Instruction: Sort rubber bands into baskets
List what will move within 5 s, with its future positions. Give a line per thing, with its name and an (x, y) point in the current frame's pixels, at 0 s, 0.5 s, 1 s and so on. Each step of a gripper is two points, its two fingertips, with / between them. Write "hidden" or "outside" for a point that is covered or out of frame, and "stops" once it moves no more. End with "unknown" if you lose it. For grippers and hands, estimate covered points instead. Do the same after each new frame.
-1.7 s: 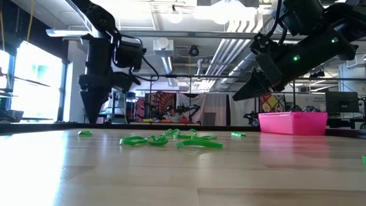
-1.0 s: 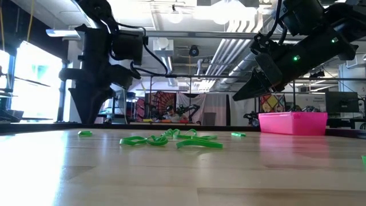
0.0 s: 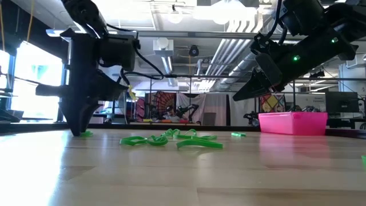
green rubber band: (85, 134) (42, 111) (7, 92) hidden hidden hidden hidden hidden hidden hidden hidden
robot's left gripper: (78, 135)/(74, 136) (64, 114)/(64, 114) outside outside outside outside outside (99, 63)/(97, 63) (142, 91)/(141, 91) (170, 118)/(169, 119) (172, 124)/(174, 126)

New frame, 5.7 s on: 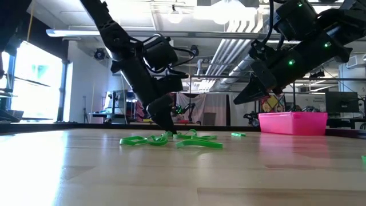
green rubber band: (172, 134) (169, 124) (159, 94) (123, 66) (66, 56) (31, 72) (4, 94) hidden hidden hidden hidden
robot's left gripper: (172, 139)/(173, 140) (172, 125)/(172, 125) (164, 91)/(164, 91) (134, 56)/(134, 56) (75, 53)/(75, 53) (7, 47)/(7, 47) outside outside outside outside outside

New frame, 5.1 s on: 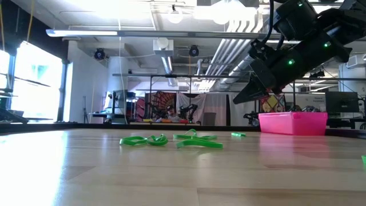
green rubber band: (238, 134) (238, 134) (238, 134) (238, 134) (238, 134) (238, 134) (238, 134) (238, 134) (237, 134) (221, 124) (206, 113)
robot's left gripper: outside (7, 40)/outside (117, 51)/(115, 47) (158, 73)/(158, 72) (185, 85)/(185, 85) (183, 83)/(183, 83) (183, 84)/(183, 84) (184, 81)/(184, 81) (184, 80)/(184, 80) (185, 79)/(185, 79) (183, 83)/(183, 83)
robot's right gripper: (234, 102)/(234, 102) (235, 103)/(235, 103) (234, 103)/(234, 103) (234, 102)/(234, 102) (233, 102)/(235, 102) (240, 107)/(241, 108) (245, 116)/(251, 116) (239, 129)/(247, 130) (233, 138)/(238, 138) (233, 135)/(233, 135) (215, 109)/(215, 109)

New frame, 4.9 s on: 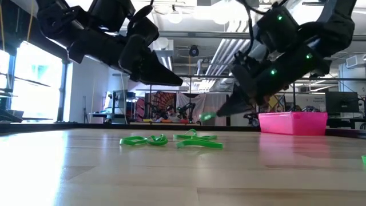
green rubber band: (208, 116) (202, 100) (196, 83) (192, 70) (192, 73) (191, 76) (191, 76) (191, 74) (190, 63) (185, 39) hidden
robot's left gripper: (183, 84)/(183, 83) (185, 73)/(184, 75) (192, 58)/(191, 59) (192, 79)/(193, 83) (187, 78)/(187, 83) (186, 50)/(186, 52) (195, 57)/(195, 66) (198, 61)/(197, 70) (195, 69)/(195, 70) (184, 36)/(184, 36) (106, 15)/(106, 15)
robot's right gripper: (219, 115)/(219, 115) (203, 84)/(203, 84) (200, 68)/(200, 68) (199, 64)/(199, 64) (199, 65)/(199, 65) (199, 69)/(199, 69) (199, 69)/(199, 69) (199, 66)/(199, 66) (198, 60)/(198, 61) (196, 67)/(198, 71) (199, 80)/(201, 83)

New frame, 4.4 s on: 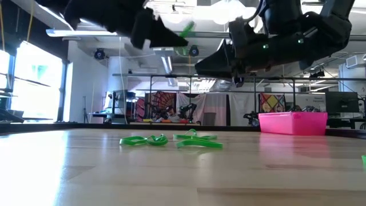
robot's left gripper: (189, 44)/(189, 44) (131, 16)/(131, 16) outside outside outside outside (98, 62)/(96, 61) (135, 67)/(135, 67) (145, 58)/(145, 58) (145, 79)/(145, 79) (146, 90)/(146, 90)
robot's right gripper: (196, 67)/(198, 71) (198, 77)/(200, 80) (200, 85)/(202, 88) (200, 85)/(202, 89) (200, 85)/(202, 89) (201, 86)/(203, 89) (205, 97)/(207, 99) (205, 97)/(208, 100) (203, 95)/(206, 99) (199, 116)/(203, 117) (188, 135)/(194, 135)

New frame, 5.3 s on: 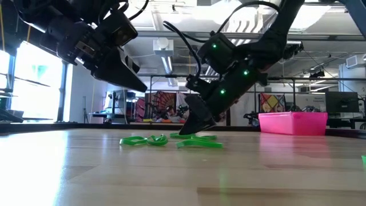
green rubber band: (183, 135) (178, 131) (170, 121) (164, 115) (160, 115) (152, 105) (136, 83) (121, 65) hidden hidden hidden
robot's left gripper: (146, 90)/(146, 90) (153, 90)/(152, 88) (157, 100)/(155, 98) (163, 107)/(165, 104) (161, 110)/(161, 110) (152, 101)/(152, 101) (144, 81)/(144, 81) (85, 52)/(85, 52) outside outside outside
robot's right gripper: (182, 137)/(186, 137) (178, 124)/(178, 124) (166, 108)/(166, 108) (161, 101)/(161, 101) (159, 100)/(162, 100) (160, 96)/(166, 96) (165, 80)/(170, 81) (165, 81)/(171, 82) (168, 85)/(173, 86) (189, 112)/(194, 110) (211, 130)/(213, 128)

